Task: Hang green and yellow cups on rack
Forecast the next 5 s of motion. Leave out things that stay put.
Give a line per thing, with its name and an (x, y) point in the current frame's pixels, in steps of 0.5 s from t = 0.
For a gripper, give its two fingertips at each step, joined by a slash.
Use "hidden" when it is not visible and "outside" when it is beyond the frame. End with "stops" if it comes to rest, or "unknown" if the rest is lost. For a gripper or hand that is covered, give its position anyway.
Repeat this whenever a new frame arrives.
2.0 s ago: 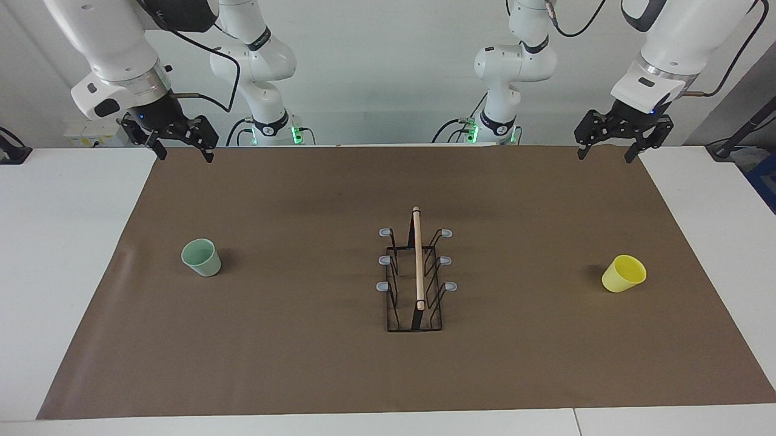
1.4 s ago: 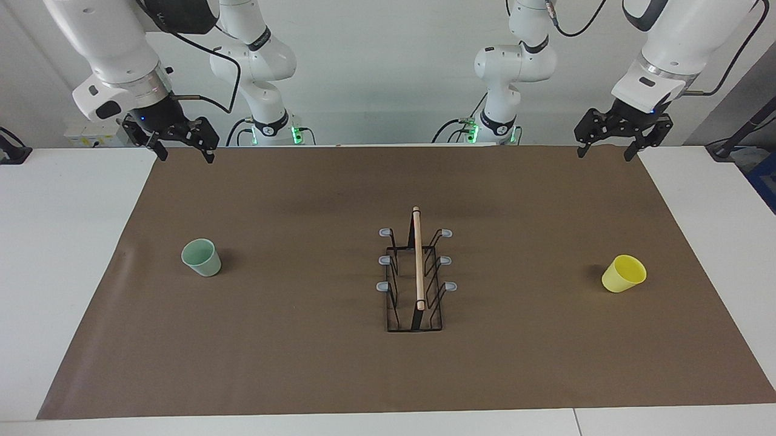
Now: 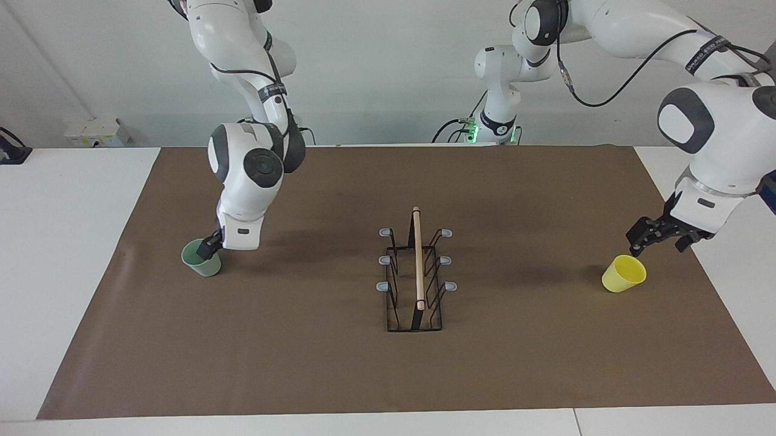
green cup: (201, 257) (201, 257) (201, 257) (199, 257) (197, 256) (197, 254) (208, 249) (255, 233) (299, 223) (331, 224) (354, 219)
robot's left gripper: (637, 252)/(680, 247) (670, 273)/(696, 259) (660, 288)/(665, 262) (669, 298)/(657, 268) (657, 289)/(635, 261) (647, 280)/(619, 256) (637, 288)/(607, 266) (631, 293)/(600, 271) (628, 294)/(598, 272) (626, 293)/(604, 277) (641, 285)/(618, 267)
robot's right gripper: (208, 255)/(235, 234) (237, 264)/(238, 236) (230, 262)/(225, 236) (207, 270)/(203, 244) (199, 273)/(194, 249) (197, 272)/(195, 254) (214, 259)/(222, 240) (254, 236)/(267, 217) (292, 235)/(309, 215) (328, 246)/(346, 223) (355, 238)/(375, 214)

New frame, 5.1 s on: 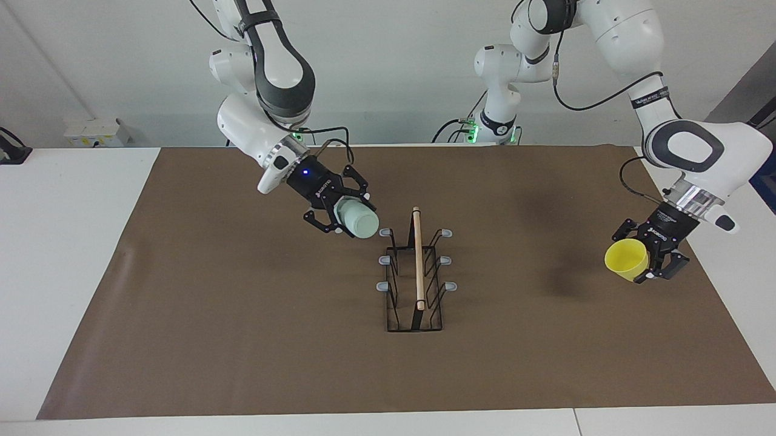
green cup: (356, 218) (370, 208) (374, 211) (386, 216) (391, 216) (392, 221) (390, 222) (391, 224) (390, 232) (384, 243) (383, 242)
yellow cup: (629, 259) (590, 244) (558, 238) (493, 236) (476, 229) (465, 225) (455, 228) (447, 232) (439, 239) stops
robot's left gripper: (639, 283)/(617, 265) (598, 267)/(589, 249) (531, 256)/(539, 240) (489, 255)/(506, 243) (465, 242)/(483, 233) (462, 243)/(481, 234) (449, 246)/(467, 237) (444, 248)/(463, 238) (444, 249)/(471, 236) (469, 258)/(498, 241) (473, 253)/(505, 239)
robot's right gripper: (355, 236)/(375, 212) (369, 225)/(388, 203) (376, 231)/(394, 211) (384, 231)/(401, 210) (392, 229)/(408, 209) (391, 234)/(407, 215) (390, 235)/(405, 217) (389, 238)/(404, 220) (393, 238)/(408, 220) (385, 241)/(407, 216) (367, 242)/(393, 220)

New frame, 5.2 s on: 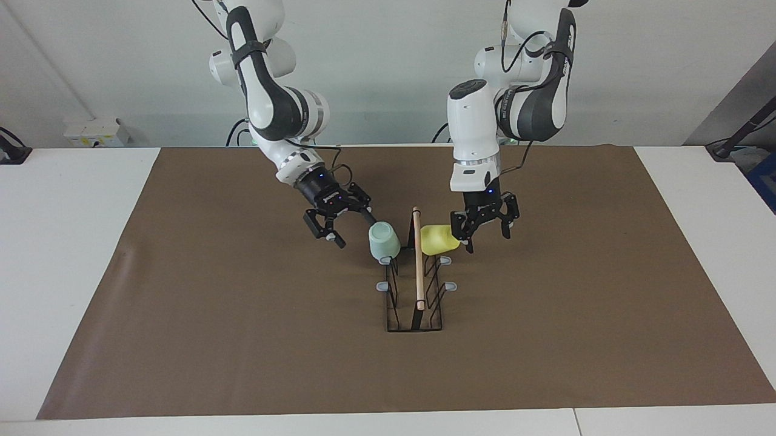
robot's left gripper: (473, 251)/(506, 238) (489, 232)/(525, 225) (553, 195)/(595, 195) (580, 173)/(623, 177) (580, 169)/(623, 173) (572, 167)/(614, 171) (565, 166)/(608, 170) (572, 167)/(615, 168) stops
robot's right gripper: (346, 245)/(374, 224) (291, 262)/(321, 245) (250, 269)/(276, 246) (216, 258)/(238, 231) (195, 252)/(211, 225) (199, 230)/(227, 206) (191, 191)/(234, 178) (165, 173)/(211, 170) (155, 170)/(198, 172) (150, 167)/(193, 171) (173, 160)/(216, 164)

